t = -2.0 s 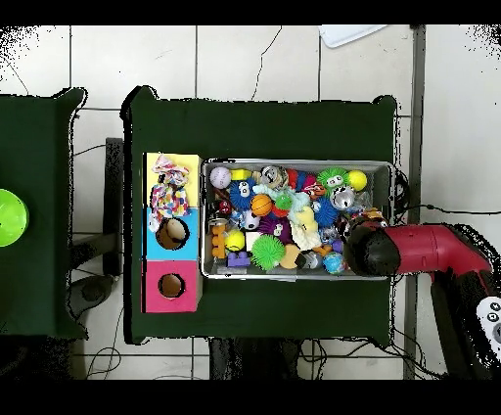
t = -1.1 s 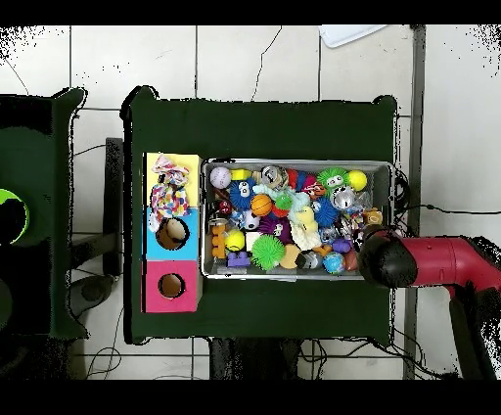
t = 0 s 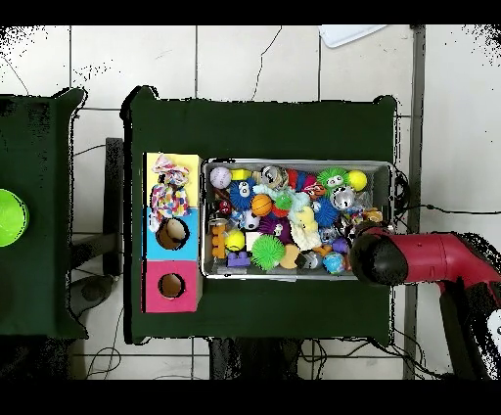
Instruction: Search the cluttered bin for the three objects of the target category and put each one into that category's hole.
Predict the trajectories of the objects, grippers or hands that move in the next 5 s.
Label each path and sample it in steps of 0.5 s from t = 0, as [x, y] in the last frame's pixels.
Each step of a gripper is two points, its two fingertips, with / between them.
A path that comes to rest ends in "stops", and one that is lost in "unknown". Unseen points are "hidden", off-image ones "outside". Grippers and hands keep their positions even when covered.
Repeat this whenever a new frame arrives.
robot gripper: [347, 227]/[377, 227] [341, 226]/[371, 226] [337, 226]/[366, 226] [339, 226]/[369, 226] [343, 225]/[373, 225] [343, 224]/[373, 224] [344, 222]/[373, 222] [348, 221]/[376, 221] [352, 220]/[379, 220] stops

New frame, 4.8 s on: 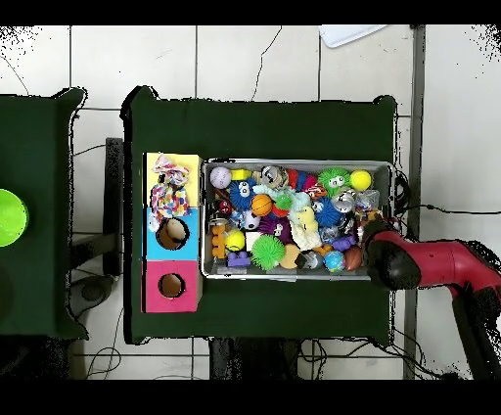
polka-dot cloth: [360, 222] [360, 222] [361, 222] [361, 221] [361, 219] [361, 218] [356, 214] [333, 211] [292, 214] [250, 218] [212, 217]
crushed silver can: [343, 202] [342, 202] [343, 202] [342, 201] [341, 200] [339, 199] [335, 200] [329, 205] [324, 208] stops
robot gripper: [355, 219]/[381, 219] [354, 219]/[381, 219] [355, 218]/[376, 218] [357, 217]/[369, 217] [358, 217]/[365, 217] [360, 217]/[366, 217] [356, 218]/[363, 218] [332, 218]/[339, 218] [290, 222]/[296, 222] [246, 227]/[253, 227] [207, 226]/[213, 226]

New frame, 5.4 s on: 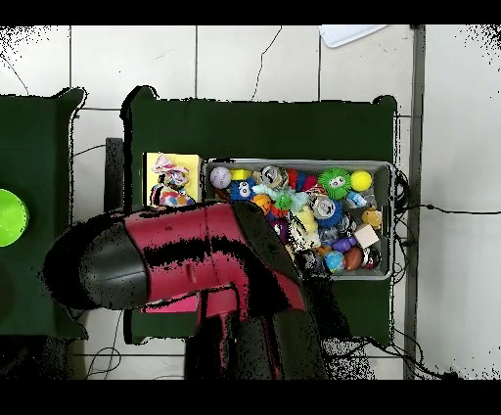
polka-dot cloth: [175, 211] [157, 203] [164, 190] [173, 188] [177, 192] [180, 193] [181, 193] [177, 193] [168, 190] stops
robot gripper: [169, 221]/[175, 221] [152, 212]/[158, 212] [160, 201]/[167, 201] [169, 199]/[175, 199] [173, 201]/[179, 201] [176, 202]/[182, 202] [177, 202]/[183, 202] [173, 203]/[179, 203] [163, 202]/[169, 202] [164, 199]/[170, 199] [167, 198]/[174, 198]

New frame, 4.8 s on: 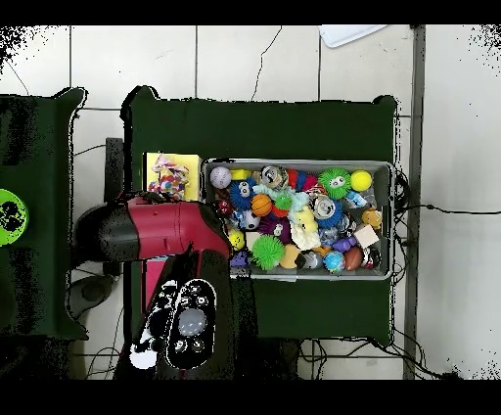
robot gripper: [165, 199]/[171, 199] [171, 197]/[177, 197] [171, 192]/[177, 192] [169, 188]/[175, 188] [165, 186]/[171, 186] [164, 184]/[171, 184] [168, 182]/[174, 182] [165, 182]/[177, 182] [159, 182]/[182, 182] [157, 182]/[184, 182] [155, 180]/[185, 180]

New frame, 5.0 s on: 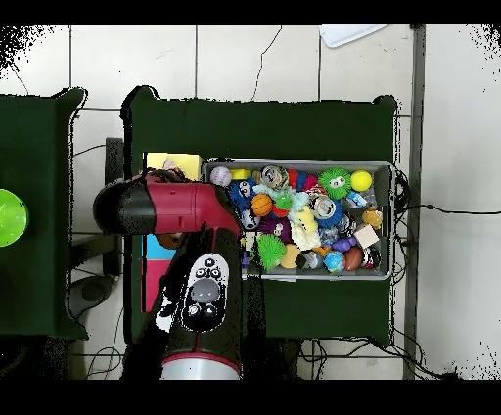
robot gripper: [154, 181]/[185, 181] [158, 176]/[191, 176] [155, 178]/[189, 178] [147, 181]/[182, 181] [146, 185]/[179, 185] [151, 190]/[176, 190] [154, 194]/[168, 194] [152, 197]/[159, 197] stops

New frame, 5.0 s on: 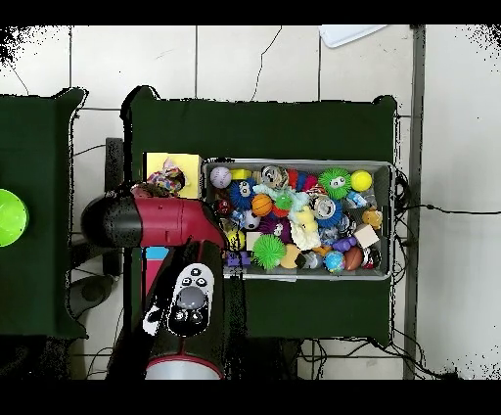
polka-dot cloth: [163, 195] [164, 193] [166, 190] [170, 186] [171, 184] hidden hidden hidden hidden [172, 182] [172, 182]
robot gripper: [153, 197]/[159, 197] [155, 192]/[161, 193] [160, 189]/[166, 191] [168, 185]/[174, 187] [168, 182]/[175, 185] [170, 180]/[177, 183] [171, 180]/[177, 182] [171, 180]/[177, 182] [170, 181]/[176, 183] [167, 183]/[174, 185] [166, 184]/[172, 186]

